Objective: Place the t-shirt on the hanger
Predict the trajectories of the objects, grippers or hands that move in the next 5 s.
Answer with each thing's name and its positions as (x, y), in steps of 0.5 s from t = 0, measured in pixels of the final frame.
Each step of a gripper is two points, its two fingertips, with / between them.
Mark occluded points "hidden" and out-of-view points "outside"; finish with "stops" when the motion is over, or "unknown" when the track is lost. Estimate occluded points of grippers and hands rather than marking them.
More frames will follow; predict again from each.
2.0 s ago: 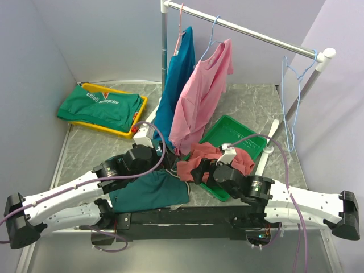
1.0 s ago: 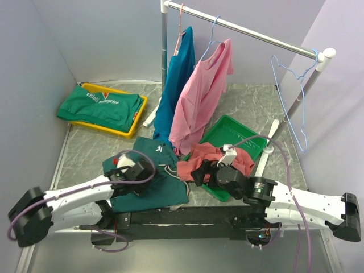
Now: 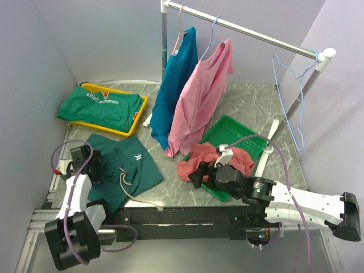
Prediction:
salmon red t-shirt: (214, 162) (214, 162) (214, 162) (214, 162) (214, 162) (213, 163) (211, 164) (205, 163) (201, 166) stops
dark green drawstring shorts: (115, 171) (98, 170) stops
robot's left gripper: (98, 175)/(99, 156) (83, 178)/(79, 160) (71, 163)/(73, 143) (74, 142)/(85, 125) (110, 137)/(126, 129) (150, 151)/(167, 152) (157, 155)/(175, 158) (157, 154)/(175, 157) (158, 150)/(175, 153) (176, 172)/(190, 176) (178, 182)/(194, 187)
robot's right gripper: (189, 175)/(206, 172) (188, 179)/(204, 174) (187, 180)/(204, 175) (191, 188)/(209, 180) (193, 172)/(213, 168) (211, 166)/(231, 165) (216, 168)/(231, 169) (212, 152)/(212, 152) (184, 148)/(199, 146) (212, 163)/(227, 165) (218, 163)/(236, 167)

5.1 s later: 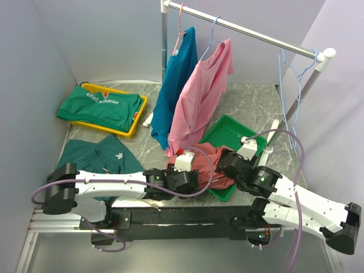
salmon red t-shirt: (201, 168) (201, 169) (193, 170) (180, 171) (167, 172) (164, 172) (162, 170) (171, 139) (180, 136) (174, 166) (175, 169)
green plastic tray: (225, 157) (225, 157) (221, 160) (209, 166) (195, 174) stops
robot's left gripper: (179, 182)/(194, 187) (184, 180)/(184, 180) (176, 174)/(176, 174) (162, 159)/(162, 159) (148, 150)/(148, 150) (148, 149)/(148, 149) (147, 147)/(147, 147) (141, 96)/(141, 96) (136, 83)/(136, 83) (152, 168)/(152, 168) (155, 164)/(158, 164)
robot's right gripper: (219, 162)/(238, 167) (219, 166)/(231, 168) (208, 174)/(216, 174) (170, 184)/(179, 182) (151, 164)/(162, 163) (164, 179)/(176, 176) (173, 176)/(173, 176) (217, 92)/(217, 92) (216, 82)/(216, 82) (204, 166)/(204, 166) (185, 144)/(202, 142)

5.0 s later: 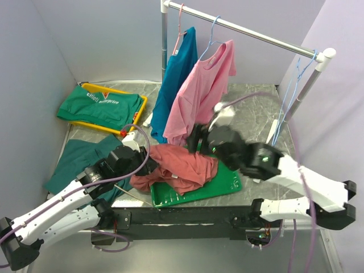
light blue wire hanger: (291, 97) (290, 97) (288, 99) (284, 102) (282, 97) (278, 88) (262, 91) (235, 124) (213, 164) (203, 174) (202, 174)
robot's left gripper: (155, 164)/(158, 164) (158, 157)/(162, 158) (161, 159)/(164, 160) (162, 159)/(165, 160) (162, 159)/(165, 160) (162, 159)/(164, 159) (160, 157)/(162, 157) (153, 152)/(153, 152) (151, 146)/(152, 145) (151, 141)/(151, 141) (147, 143)/(147, 143)
robot's right gripper: (186, 138)/(204, 136) (245, 84)/(267, 93) (266, 95)/(288, 105) (277, 106)/(295, 116) (279, 106)/(282, 107) (280, 97)/(280, 97) (255, 95)/(255, 95) (239, 131)/(239, 131) (222, 176)/(222, 176) (217, 184)/(217, 184) (217, 182)/(217, 182)

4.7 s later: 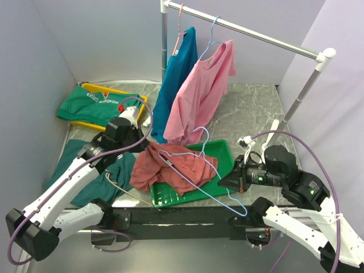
salmon red t-shirt: (173, 168) (172, 167) (170, 165) (169, 165) (169, 166) (167, 165) (166, 165) (166, 167) (170, 168) stops
light blue wire hanger: (204, 173) (200, 175) (192, 164) (182, 163) (170, 165) (163, 164) (160, 163) (159, 163) (161, 161) (161, 155) (160, 152)
robot's left gripper: (148, 142)/(148, 142) (147, 141)/(147, 141) (150, 137)/(150, 137) (148, 141)/(148, 141) (148, 141)/(148, 141) (136, 142)/(144, 146) (139, 143)/(149, 152) (156, 140)/(164, 147) (155, 136)/(155, 136) (152, 129)/(152, 129) (149, 127)/(149, 127)
robot's right gripper: (217, 182)/(217, 182) (214, 185)/(214, 185) (205, 174)/(205, 174) (190, 178)/(190, 178) (179, 172)/(179, 172) (171, 173)/(171, 173) (168, 173)/(168, 173) (168, 173)/(168, 173) (175, 165)/(184, 158) (179, 176)/(191, 168) (165, 188)/(178, 181)

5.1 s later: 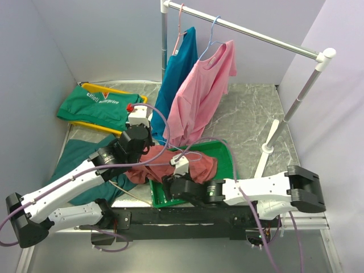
salmon red t-shirt: (171, 168) (171, 168) (170, 168) (166, 167) (168, 161) (173, 150) (176, 144) (173, 167) (173, 169) (174, 169) (178, 166)
light blue wire hanger: (160, 152) (160, 152) (156, 151) (156, 147) (157, 141) (161, 132) (161, 121) (165, 145) (167, 146) (169, 146) (176, 144)
robot's left gripper: (149, 127)/(149, 127) (149, 129)/(150, 129) (147, 126)/(147, 126) (141, 122)/(141, 122) (139, 120)/(139, 120) (147, 101)/(148, 101) (151, 94)/(151, 94) (164, 118)/(164, 118) (167, 118)/(167, 118) (170, 119)/(170, 119) (155, 110)/(177, 125)
robot's right gripper: (163, 188)/(176, 181) (165, 183)/(172, 180) (186, 172)/(186, 172) (200, 159)/(200, 159) (206, 149)/(206, 149) (187, 114)/(187, 114) (195, 108)/(196, 108) (200, 148)/(215, 135) (195, 169)/(206, 151) (195, 172)/(201, 162) (203, 167)/(203, 167)

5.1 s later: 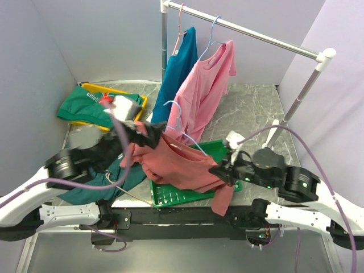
salmon red t-shirt: (179, 165) (200, 161) (230, 158) (243, 152) (231, 151) (224, 142) (224, 126) (228, 122) (226, 124) (224, 126) (217, 125)
light blue wire hanger: (178, 144) (211, 137) (255, 128) (270, 119) (250, 112) (245, 97) (250, 76) (253, 71) (248, 74) (242, 78) (237, 77)
robot's left gripper: (143, 108)/(166, 121) (130, 107)/(149, 111) (167, 113)/(182, 118) (170, 108)/(186, 114) (184, 107)/(199, 114) (189, 108)/(204, 114) (185, 105)/(201, 111) (184, 105)/(199, 110) (179, 108)/(195, 114) (173, 111)/(189, 117) (170, 111)/(187, 117)
robot's right gripper: (209, 169)/(209, 169) (239, 170)/(239, 170) (278, 171)/(278, 171) (290, 158)/(290, 158) (262, 152)/(262, 152) (245, 128)/(245, 128) (252, 111)/(252, 111) (248, 104)/(248, 104) (239, 108)/(245, 109) (238, 131)/(255, 132) (202, 160)/(217, 157)

